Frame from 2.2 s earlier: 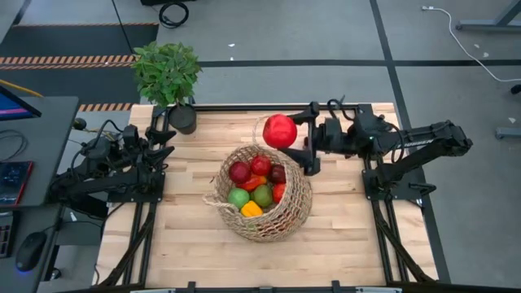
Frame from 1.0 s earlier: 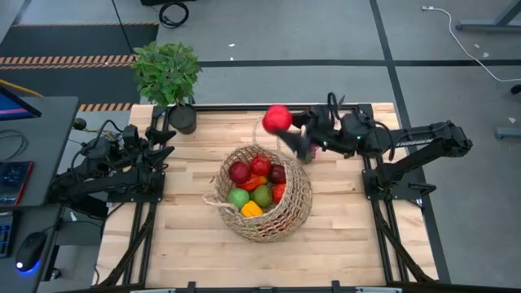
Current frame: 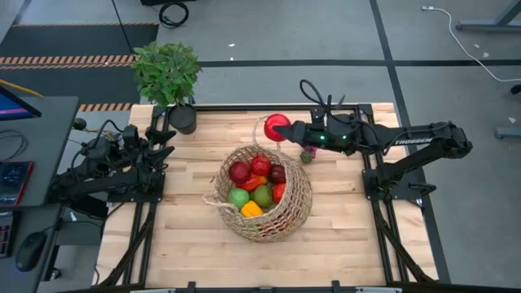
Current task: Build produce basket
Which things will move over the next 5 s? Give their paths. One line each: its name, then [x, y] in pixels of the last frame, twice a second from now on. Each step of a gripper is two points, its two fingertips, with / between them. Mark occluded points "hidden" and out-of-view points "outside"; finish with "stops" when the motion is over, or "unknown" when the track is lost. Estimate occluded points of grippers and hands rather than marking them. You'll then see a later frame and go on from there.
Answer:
bright red apple: [278, 128] [257, 151] [248, 172] [248, 179] [251, 176] [253, 172] [253, 174] [250, 173] [245, 169] [249, 164] [273, 186]
robot's left gripper: [177, 133]/[174, 148] [177, 133]/[174, 147] [177, 133]/[174, 147] [177, 133]/[174, 147] [177, 133]/[174, 148] [177, 133]/[174, 147] [177, 133]/[174, 147] [196, 151]/[187, 157] [227, 152]/[228, 160] [238, 160]/[243, 171] [234, 151]/[237, 163]
robot's right gripper: [273, 128]/[281, 132] [248, 161]/[256, 156] [246, 182]/[253, 160] [253, 191]/[249, 168] [251, 192]/[249, 168] [260, 191]/[261, 168] [252, 183]/[254, 160] [251, 184]/[254, 161] [243, 179]/[250, 156] [244, 172]/[253, 150] [258, 164]/[267, 141]

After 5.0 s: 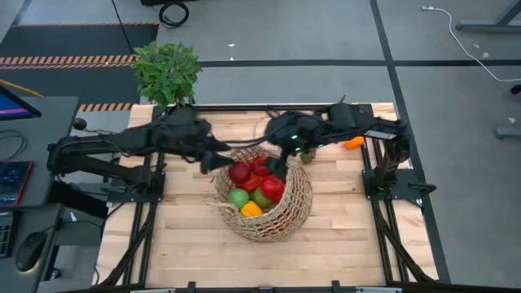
orange: [353, 141] [353, 141] [353, 141] [353, 141] [353, 141] [352, 141] [351, 141] [350, 140] [335, 134] [311, 125] [301, 117]
robot's left gripper: [234, 151]/[237, 163] [189, 132]/[197, 143] [172, 132]/[175, 139] [171, 135]/[173, 142] [179, 143]/[183, 148] [178, 147]/[185, 155] stops
robot's right gripper: [258, 164]/[267, 141] [298, 152]/[311, 134] [324, 151]/[342, 141] [337, 144]/[355, 138] [342, 136]/[361, 139] [345, 139]/[363, 143] [344, 143]/[361, 145] [340, 140]/[357, 140] [334, 140]/[345, 140] [304, 131]/[313, 127] [300, 116]/[294, 113]

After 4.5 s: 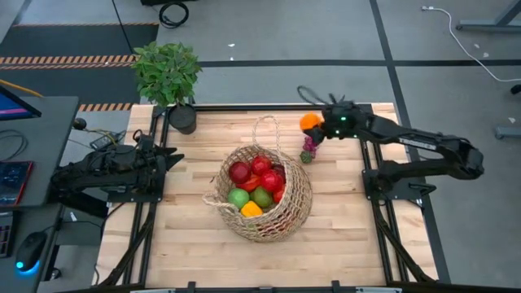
orange: [311, 125] [301, 117] [280, 127] [262, 149] [249, 159] [249, 145] [248, 142] [251, 154] [242, 177] [247, 177] [247, 181]
robot's right gripper: [304, 131]/[313, 127] [300, 116]/[294, 113] [274, 138]/[273, 131] [258, 166]/[259, 152] [252, 168]/[248, 150] [253, 148]/[248, 134] [245, 152]/[251, 139] [247, 161]/[256, 161] [237, 183]/[246, 183] [241, 186]/[252, 182] [244, 192]/[254, 185]

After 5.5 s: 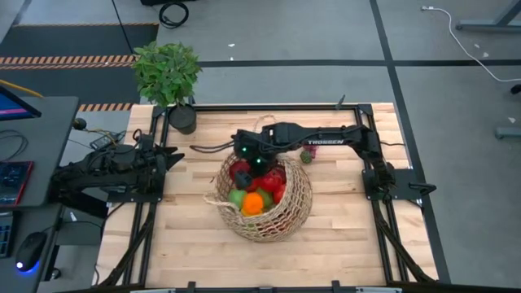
orange: [252, 203] [260, 207] [269, 211] stops
purple grape bunch: [310, 147] [310, 147] [310, 147] [310, 147] [310, 147] [310, 147] [310, 147] [310, 147] [310, 147] [309, 144] [304, 135]
robot's right gripper: [239, 190]/[254, 180] [226, 165]/[238, 156] [280, 136]/[297, 122] [303, 143]/[319, 133] [307, 148]/[326, 142] [308, 136]/[326, 135] [307, 141]/[324, 144] [301, 146]/[319, 148] [301, 146]/[315, 147] [305, 147]/[313, 147] [303, 143]/[310, 143]

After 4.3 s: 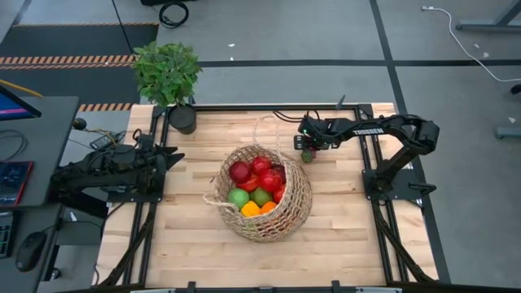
purple grape bunch: [310, 147] [306, 139] [302, 130] [301, 107] [269, 133] [252, 130] [248, 132] [245, 155] [246, 162] [249, 173] [251, 179]
robot's right gripper: [304, 146]/[314, 146] [303, 147]/[311, 147] [295, 129]/[300, 129] [300, 103]/[296, 101] [268, 129]/[264, 126] [252, 143]/[248, 131] [243, 142]/[243, 128] [245, 169]/[241, 158] [251, 173]/[248, 163] [253, 177]/[249, 159] [260, 147]/[261, 127]

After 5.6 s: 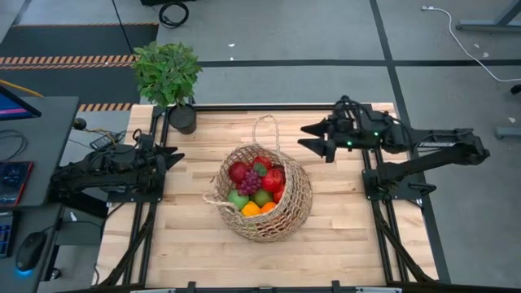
robot's left gripper: [178, 149]/[185, 155] [185, 155]/[193, 161] [189, 165]/[197, 172] stops
robot's right gripper: [297, 140]/[300, 129] [306, 142]/[308, 135] [308, 149]/[309, 144] [316, 157]/[313, 154] [323, 163]/[318, 159] [328, 172]/[322, 166] [324, 172]/[322, 162] stops

